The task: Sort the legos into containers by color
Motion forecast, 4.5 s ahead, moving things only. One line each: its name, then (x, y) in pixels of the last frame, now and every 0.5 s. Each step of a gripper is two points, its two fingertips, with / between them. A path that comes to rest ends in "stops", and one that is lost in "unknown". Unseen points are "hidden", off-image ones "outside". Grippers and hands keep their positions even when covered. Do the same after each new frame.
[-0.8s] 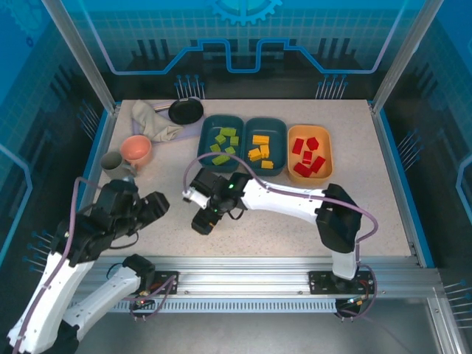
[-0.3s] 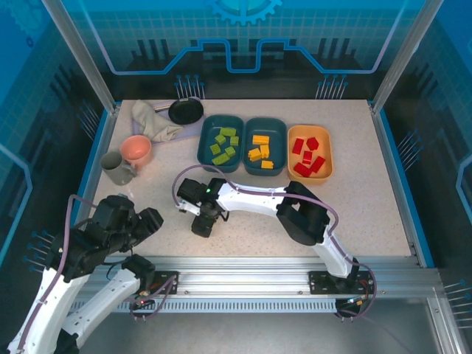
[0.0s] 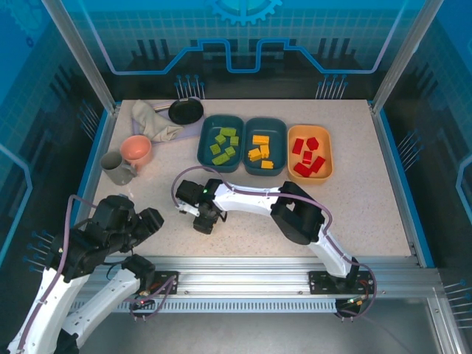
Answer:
orange container with red legos: (310, 153) (310, 153) (310, 153) (311, 154) (313, 154) (313, 154) (313, 154) (313, 150) (313, 142) (313, 142)
robot's left gripper: (141, 232)/(159, 219) (152, 228)/(170, 216) (199, 192)/(215, 182) (227, 161)/(242, 151) (225, 162)/(241, 151) (198, 159)/(224, 153) (158, 181)/(186, 179) (148, 182)/(173, 179) (152, 175)/(176, 172) (152, 168)/(176, 167)
robot's right gripper: (205, 227)/(211, 214) (209, 217)/(213, 210) (260, 147)/(267, 145) (273, 142)/(280, 142) (263, 141)/(281, 140) (287, 128)/(318, 127) (320, 192)/(348, 193) (312, 176)/(338, 175) (309, 167)/(334, 165) (308, 165)/(334, 164)

